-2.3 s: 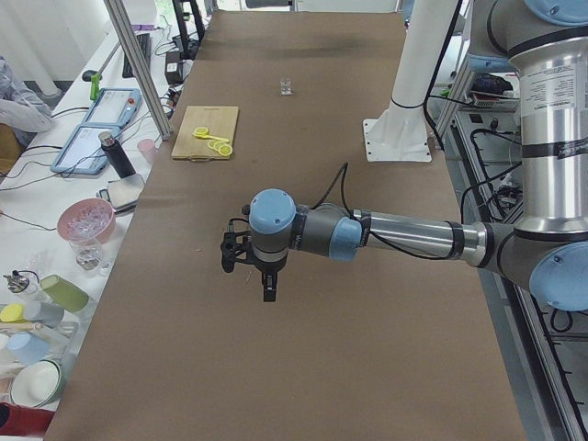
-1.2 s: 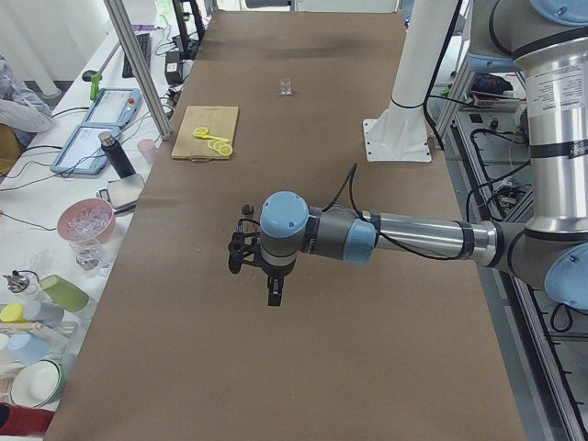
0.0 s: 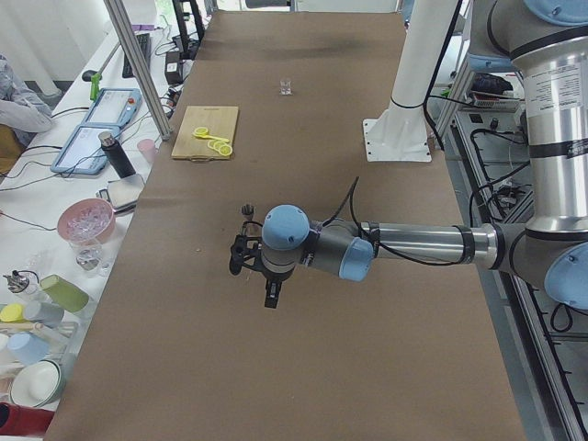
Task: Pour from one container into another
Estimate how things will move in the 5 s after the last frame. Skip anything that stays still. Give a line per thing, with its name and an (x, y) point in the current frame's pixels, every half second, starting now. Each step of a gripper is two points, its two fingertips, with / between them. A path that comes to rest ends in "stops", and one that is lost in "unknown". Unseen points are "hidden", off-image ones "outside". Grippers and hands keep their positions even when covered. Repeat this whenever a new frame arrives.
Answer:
robot's left gripper: (270, 302)/(276, 270) (260, 295)/(269, 264) (244, 276)/(258, 248) (243, 270)/(261, 245) (248, 254)/(270, 236) (255, 254)/(277, 240) (262, 246)/(281, 231) (264, 244)/(282, 228) (257, 241)/(271, 223) (263, 239)/(273, 220) (269, 242)/(274, 222)
robot's right gripper: (290, 8)/outside (289, 9)/(292, 0) (288, 8)/(291, 0) (288, 10)/(291, 1) (288, 10)/(290, 2) (282, 10)/(282, 2) (277, 18)/(273, 11) (273, 30)/(266, 23) (276, 43)/(265, 37) (281, 50)/(268, 45) (286, 53)/(271, 51)

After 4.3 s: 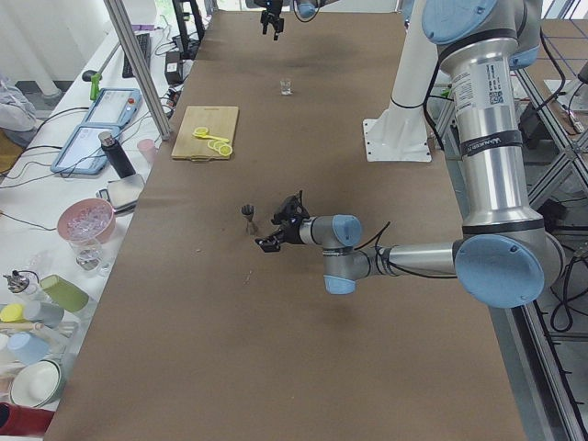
steel jigger: (249, 219) (249, 219) (249, 219) (249, 219) (249, 219) (249, 219) (249, 219) (249, 219) (249, 205) (249, 189) (252, 169)
robot's left gripper: (258, 240)/(271, 222) (267, 241)/(274, 221) (270, 242)/(272, 223) (269, 235)/(269, 215) (265, 230)/(264, 212) (253, 230)/(251, 213) (244, 233)/(241, 217) (243, 231)/(240, 217) (241, 226)/(240, 219) (241, 204)/(241, 200) (241, 158)/(241, 154)
robot's right gripper: (278, 48)/(267, 43) (285, 51)/(271, 48) (287, 54)/(271, 52) (290, 59)/(273, 57) (292, 68)/(275, 67) (289, 74)/(272, 73) (289, 77)/(272, 75) (287, 79)/(270, 77) (290, 83)/(273, 81) (293, 85)/(276, 84) (294, 86)/(278, 85)

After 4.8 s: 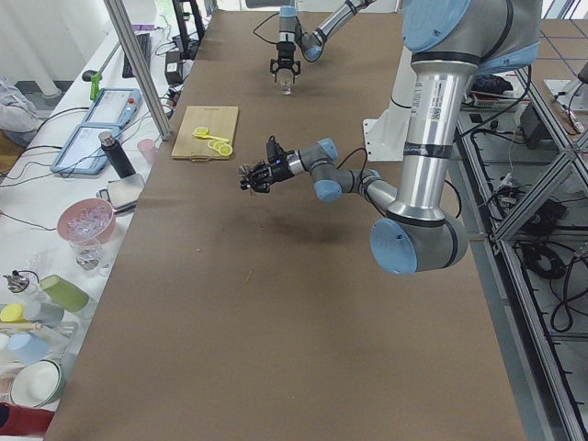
steel jigger: (249, 179) (256, 153) (263, 127) (271, 114) (280, 112) (284, 108) (285, 104) stops
small clear glass cup: (286, 87) (286, 87) (287, 87) (287, 87) (287, 87) (284, 84) (280, 80) (271, 74) (261, 66) (262, 63) (266, 63)
robot's left gripper: (241, 177)/(241, 173) (245, 130)/(247, 127) (255, 121)/(256, 118) (264, 114)/(266, 112) (273, 114)/(275, 112) (276, 111)/(279, 109) (276, 105)/(279, 103) (277, 105)/(279, 103) (278, 108)/(281, 106) (279, 105)/(282, 104) (279, 100)/(282, 99)
robot's right gripper: (294, 85)/(277, 84) (296, 87)/(279, 86) (297, 88)/(281, 88) (296, 90)/(280, 89) (294, 91)/(280, 91) (291, 92)/(282, 91) (287, 88)/(278, 87) (274, 79)/(264, 77) (265, 71)/(255, 70) (267, 70)/(257, 68) (273, 69)/(263, 68)

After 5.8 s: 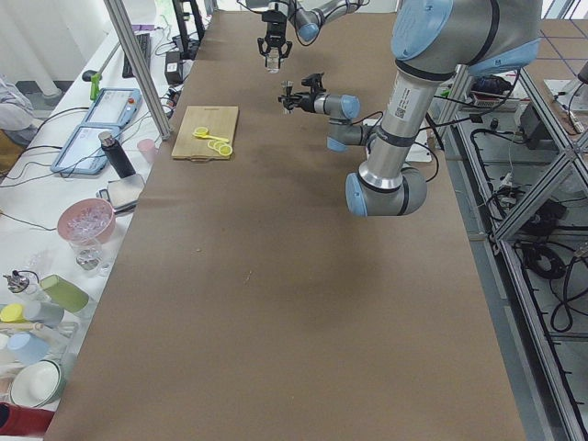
small clear glass cup: (273, 63) (277, 63) (281, 63) (284, 64) (286, 66) stops
robot's right gripper: (279, 70)/(268, 69) (283, 69)/(272, 68) (288, 67)/(277, 66) (290, 71)/(278, 69) (292, 73)/(281, 72) (295, 75)/(283, 74) stops

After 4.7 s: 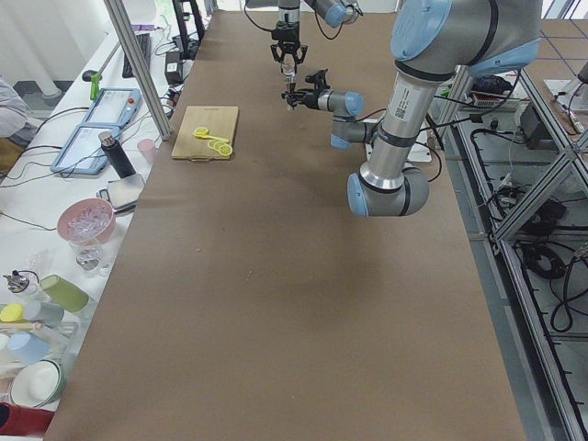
small clear glass cup: (288, 67) (289, 67) (289, 66) (289, 66) (288, 67) (288, 67) (289, 68) (290, 69) (291, 60) (292, 50) (292, 45)
robot's right gripper: (295, 75)/(284, 74) (296, 75)/(285, 74) (297, 74)/(285, 73) (296, 74)/(285, 74) (295, 76)/(284, 76) (296, 75)/(285, 75) (297, 77)/(286, 77) (298, 75)/(286, 75) (300, 67)/(288, 68) (300, 57)/(288, 57) (300, 51)/(288, 51)

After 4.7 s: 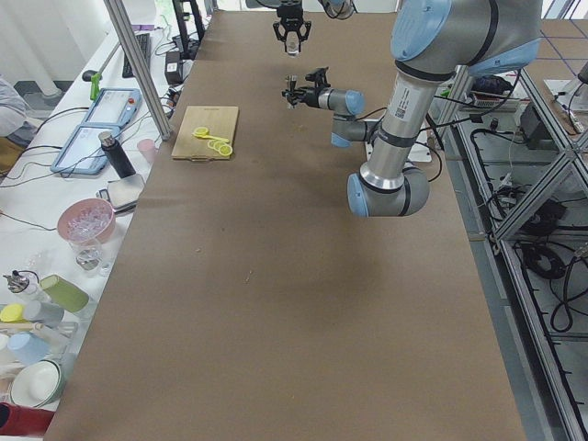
steel jigger: (291, 92) (287, 94) (282, 98) (269, 118) (259, 142) (252, 167) (245, 193) (248, 203) (256, 207) (262, 218) (266, 226)
small clear glass cup: (292, 46) (292, 45) (291, 43) (291, 46) (286, 50) (278, 55) (271, 60) (261, 66) (255, 72) (255, 80) (256, 86)
robot's left gripper: (283, 95)/(286, 93) (280, 97)/(283, 95) (274, 100)/(277, 99) (266, 118)/(269, 116) (235, 144)/(238, 142) (229, 170)/(233, 167) (235, 198)/(238, 194) (236, 212)/(239, 208) (250, 215)/(252, 211) (259, 229)/(259, 224) (258, 236)/(258, 232)
robot's right gripper: (300, 53)/(288, 54) (299, 51)/(288, 50) (298, 50)/(287, 50) (298, 52)/(287, 52) (293, 58)/(283, 58) (284, 63)/(274, 62) (277, 66)/(267, 66) (267, 73)/(257, 72) (259, 79)/(250, 78) (259, 86)/(250, 85) (260, 92)/(251, 90)

